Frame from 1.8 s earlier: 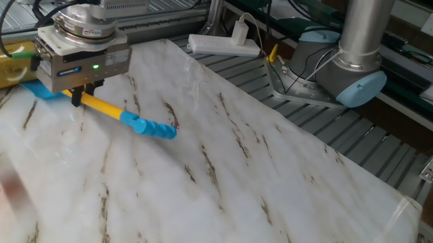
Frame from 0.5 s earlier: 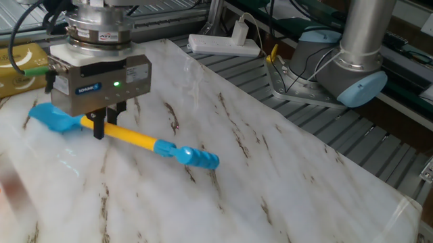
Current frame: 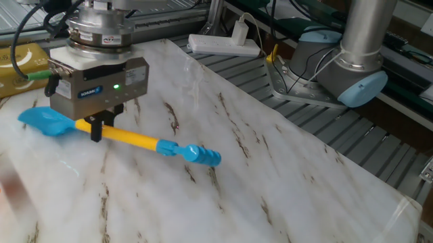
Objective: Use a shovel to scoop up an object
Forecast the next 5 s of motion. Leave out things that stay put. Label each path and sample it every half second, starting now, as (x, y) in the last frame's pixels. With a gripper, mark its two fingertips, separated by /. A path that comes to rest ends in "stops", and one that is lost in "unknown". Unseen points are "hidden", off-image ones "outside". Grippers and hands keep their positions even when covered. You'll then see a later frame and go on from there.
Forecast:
blue and yellow toy shovel: (118, 135) (109, 126) (108, 124) (108, 124) (106, 122) (100, 119) (91, 114) (83, 111) (73, 108) (67, 105) (65, 105)
gold tissue pack: (16, 70) (16, 70) (16, 70) (15, 70) (12, 70) (8, 68) (5, 65) (3, 64) stops
robot gripper: (96, 141)/(108, 130) (88, 131)/(99, 121) (87, 130)/(98, 119) (87, 129)/(97, 119) (85, 126)/(96, 116) (80, 123)/(91, 113) (72, 118)/(84, 109) (63, 113)/(75, 105) (55, 110)/(67, 102) (49, 107)/(61, 98) (48, 106)/(60, 98)

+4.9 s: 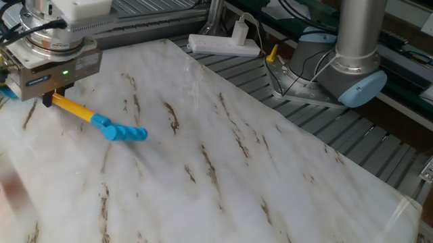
blue and yellow toy shovel: (65, 105) (65, 106) (70, 112) (73, 111) (77, 101) (86, 92) (97, 86) (106, 88) (116, 92) (120, 92) (119, 90)
gold tissue pack: (1, 62) (1, 61) (4, 62) (8, 59) (16, 48) (26, 41) (37, 37) (46, 40) (56, 44) stops
robot gripper: (47, 106)/(60, 98) (48, 108)/(61, 100) (51, 111)/(65, 104) (54, 109)/(68, 102) (58, 99)/(72, 92) (67, 90)/(80, 84) (78, 84)/(91, 78) (87, 86)/(100, 80) (97, 90)/(109, 84) (100, 90)/(112, 84) (100, 87)/(112, 81)

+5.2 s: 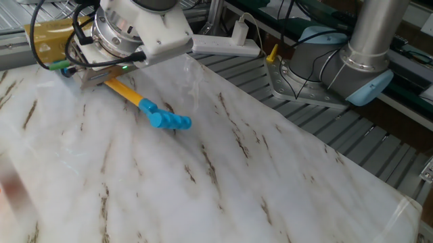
blue and yellow toy shovel: (118, 88) (111, 88) (108, 90) (108, 87) (136, 87) (158, 87) (167, 86) (167, 89) (184, 80) (192, 73) (193, 71)
gold tissue pack: (58, 41) (54, 37) (52, 41) (50, 36) (74, 37) (96, 38) (107, 37) (108, 43) (135, 32) (162, 25) (183, 25)
robot gripper: (99, 85)/(112, 79) (93, 84)/(106, 78) (89, 86)/(102, 80) (89, 84)/(102, 78) (117, 84)/(129, 78) (141, 83)/(151, 77) (150, 83)/(160, 76) (150, 86)/(160, 79) (168, 75)/(179, 70) (179, 67)/(192, 65) (185, 65)/(198, 65)

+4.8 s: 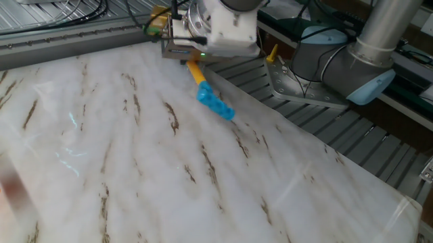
blue and yellow toy shovel: (194, 71) (192, 70) (188, 73) (178, 81) (168, 90) (160, 101) (152, 109) (149, 113) stops
gold tissue pack: (173, 22) (198, 30) (220, 44) (237, 67) (247, 81) stops
robot gripper: (183, 64)/(197, 63) (187, 67)/(199, 69) (188, 72)/(199, 77) (185, 80)/(194, 88) (181, 88)/(188, 98) (173, 94)/(183, 104) (162, 96)/(186, 113) (162, 85)/(198, 108) (161, 88)/(199, 111) (145, 137)/(176, 158) (145, 149)/(166, 167)

